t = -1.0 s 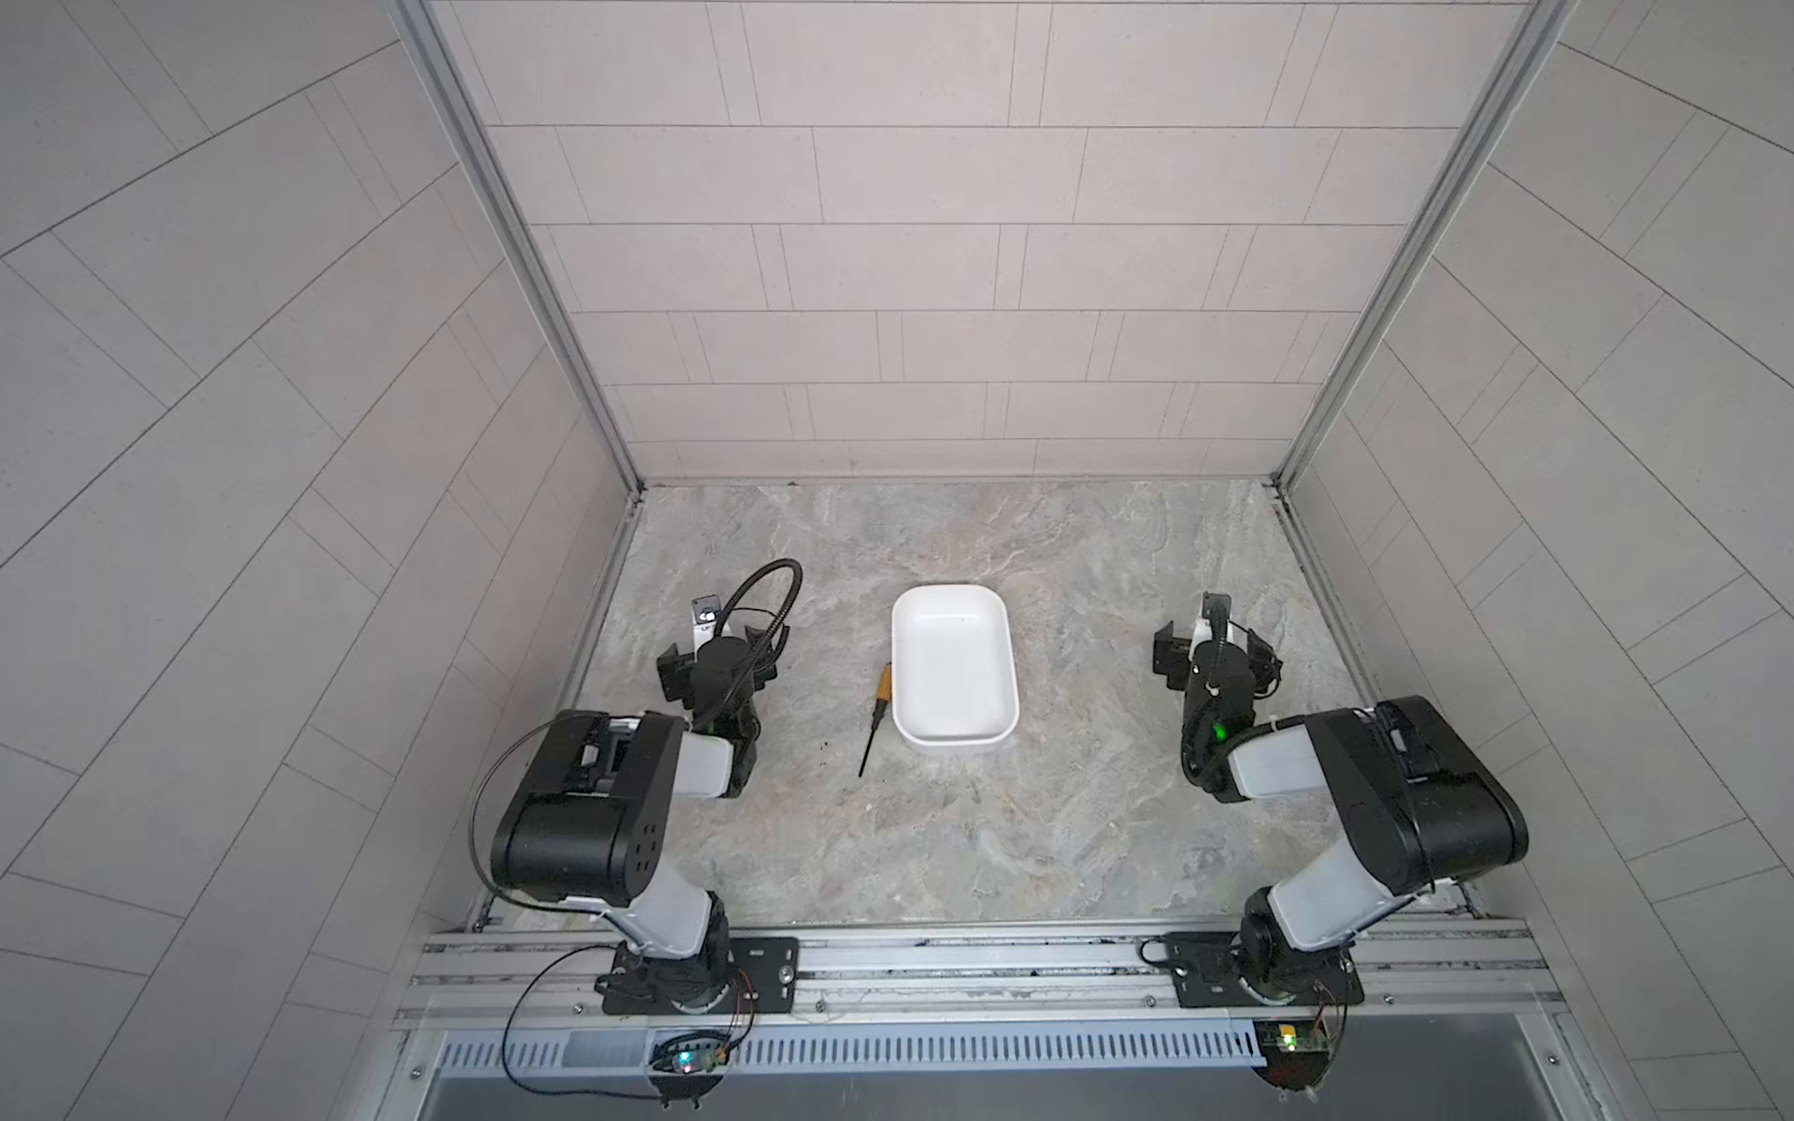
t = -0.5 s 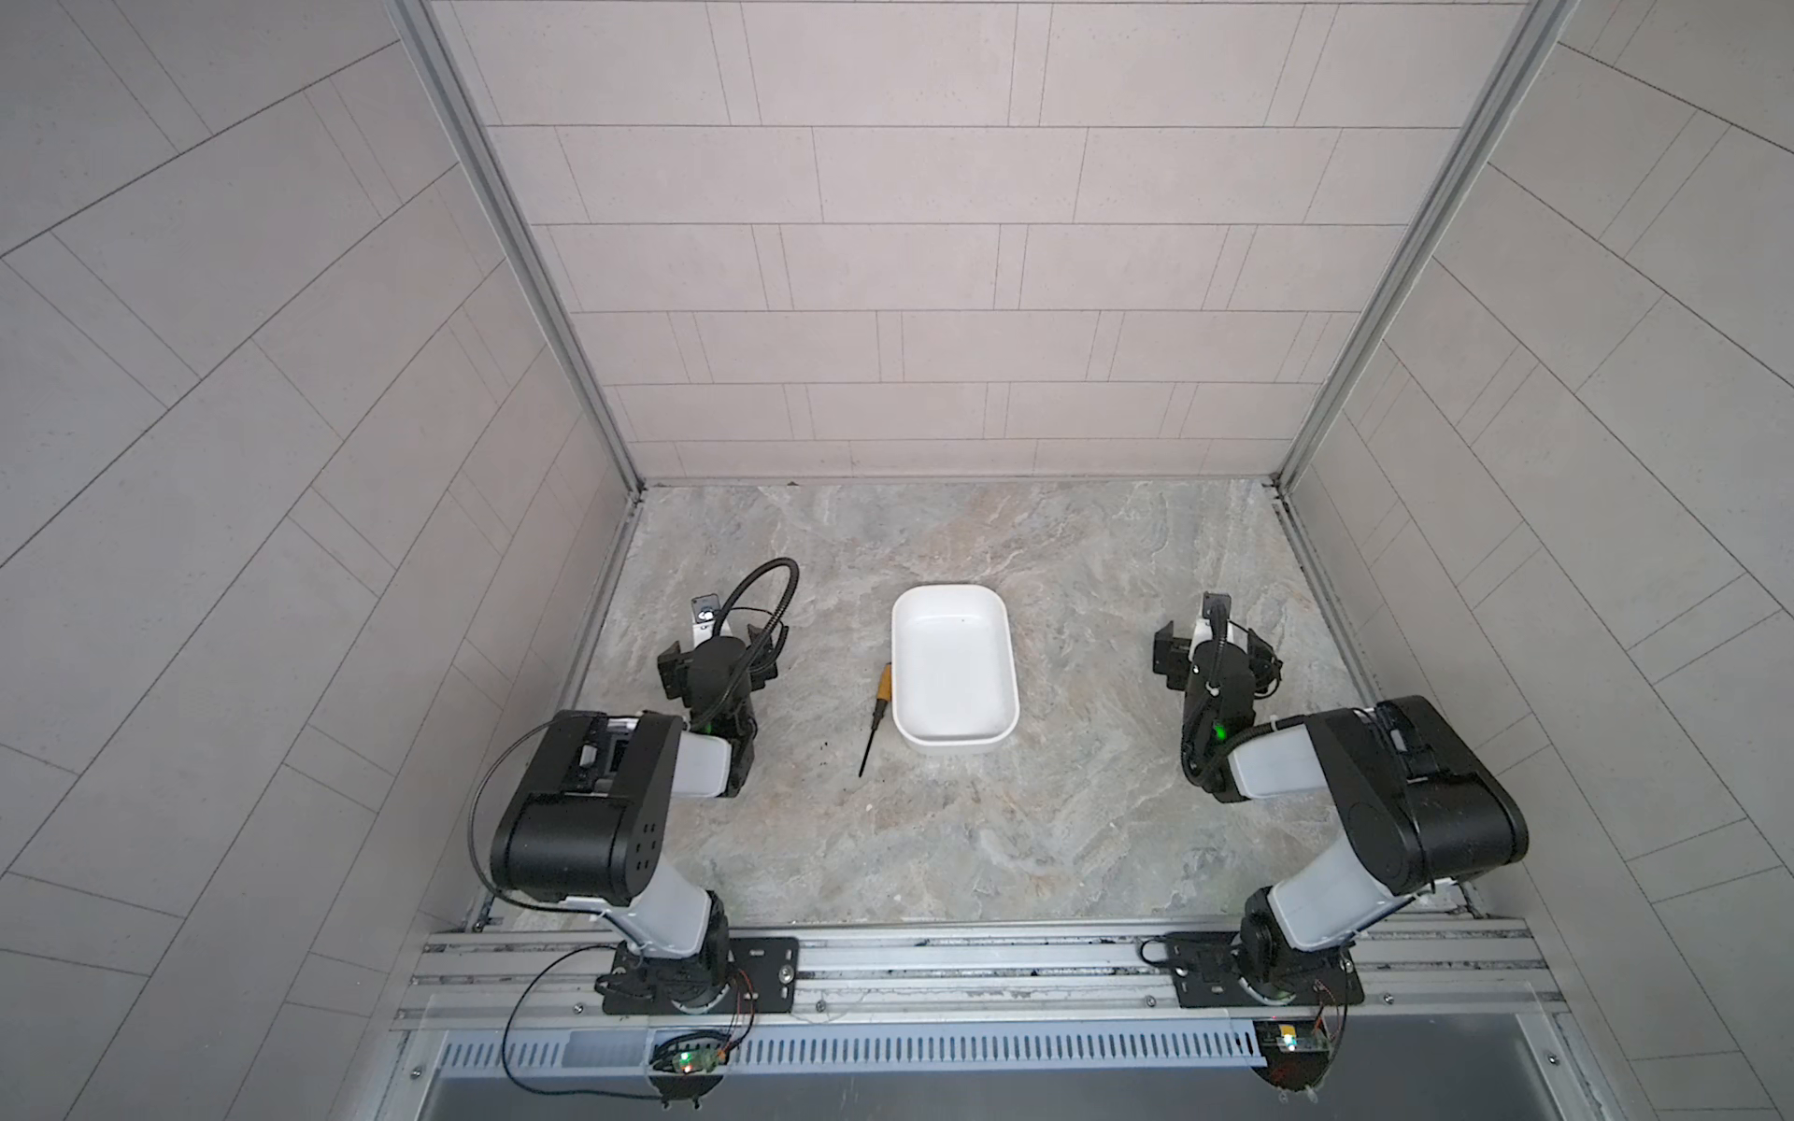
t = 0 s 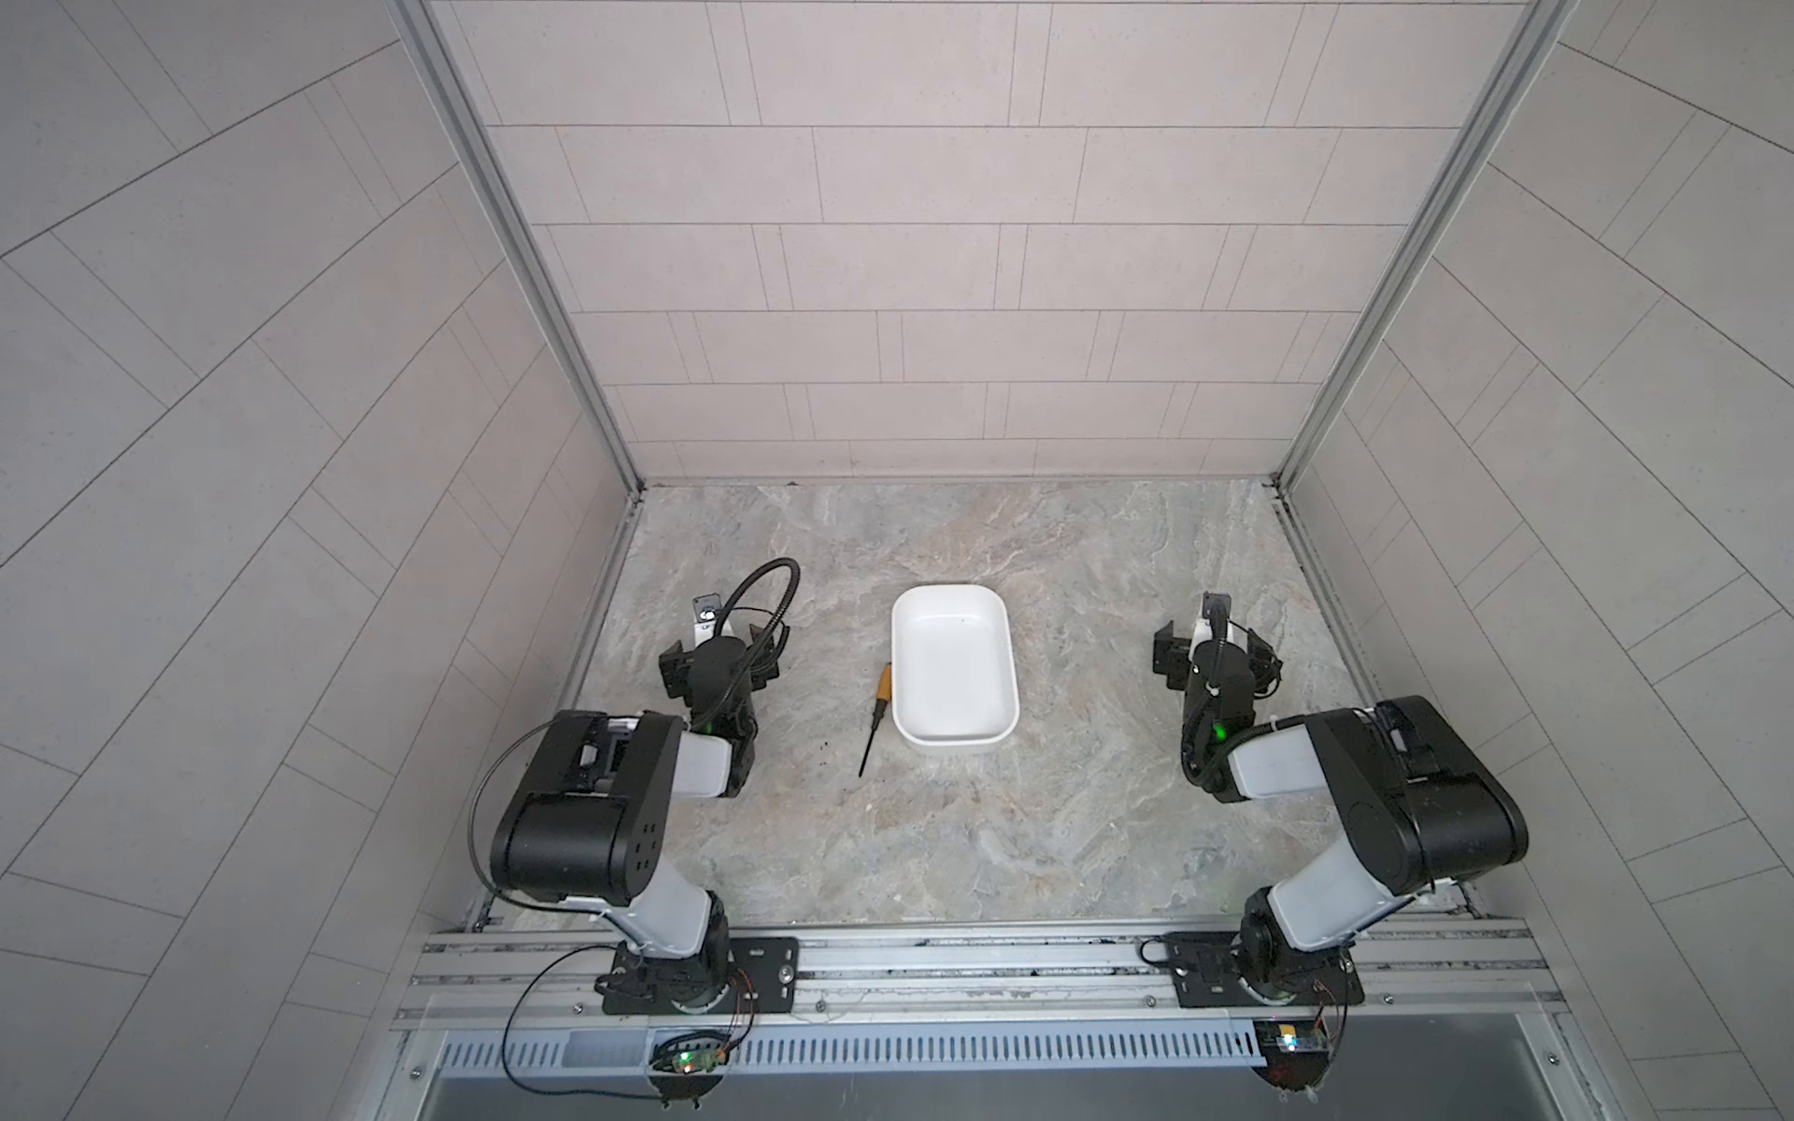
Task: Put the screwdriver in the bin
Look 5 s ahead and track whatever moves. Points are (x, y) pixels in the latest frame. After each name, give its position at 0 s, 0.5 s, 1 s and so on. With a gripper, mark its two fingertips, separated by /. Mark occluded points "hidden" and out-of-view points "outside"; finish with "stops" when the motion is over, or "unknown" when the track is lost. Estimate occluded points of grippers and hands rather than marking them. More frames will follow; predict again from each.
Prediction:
orange-handled screwdriver: (875, 715) (875, 715) (875, 715) (875, 715) (875, 715) (875, 715) (875, 715) (872, 717) (853, 727) (838, 712) (920, 653)
left gripper: (676, 642)/(785, 625) (698, 631)/(802, 628) (627, 633)/(736, 620) (646, 671)/(744, 662) (762, 691)/(834, 694) (816, 697)/(863, 707) (849, 692)/(884, 703) (863, 694)/(886, 699) (844, 701)/(864, 701) (827, 686)/(847, 686) (908, 631)/(928, 631)
right gripper: (1166, 622)/(1261, 633) (1158, 636)/(1250, 639) (1126, 590)/(1225, 594) (1120, 650)/(1203, 661) (1112, 648)/(1193, 659) (1115, 650)/(1194, 659) (1123, 649)/(1198, 658) (1136, 645)/(1207, 656) (1144, 645)/(1214, 659) stops

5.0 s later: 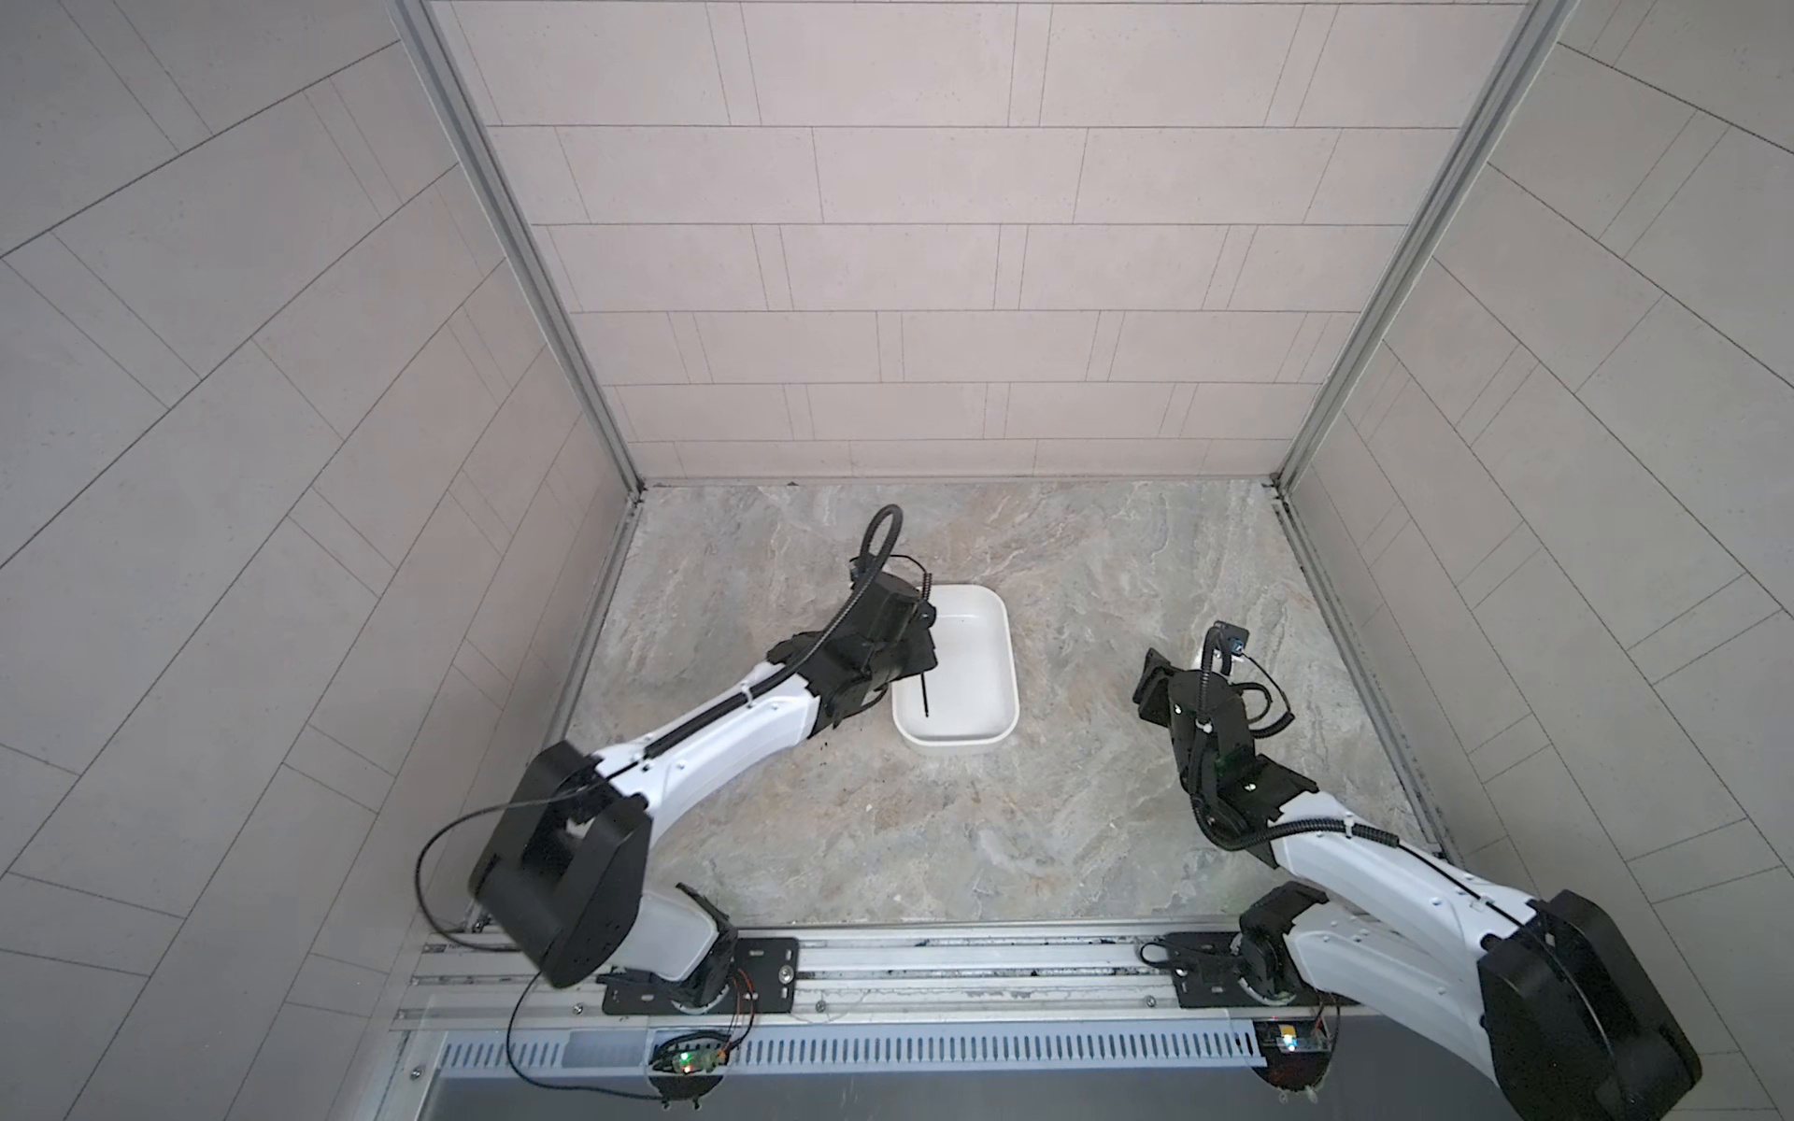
orange-handled screwdriver: (919, 653) (956, 659) (947, 684) stops
left gripper: (908, 631)/(928, 631) (945, 636)/(964, 636) (911, 600)/(975, 597) (787, 686)/(887, 688) (731, 721)/(847, 717) (726, 723)/(841, 720) (733, 719)/(847, 720) (750, 699)/(863, 702) (703, 620)/(822, 607) (681, 667)/(790, 649) (678, 636)/(788, 622)
right gripper: (1149, 650)/(1219, 664) (1149, 653)/(1219, 667) (1147, 650)/(1219, 667) (1142, 655)/(1222, 672) (1175, 609)/(1269, 632) (1167, 652)/(1267, 655) (1171, 625)/(1264, 634) stops

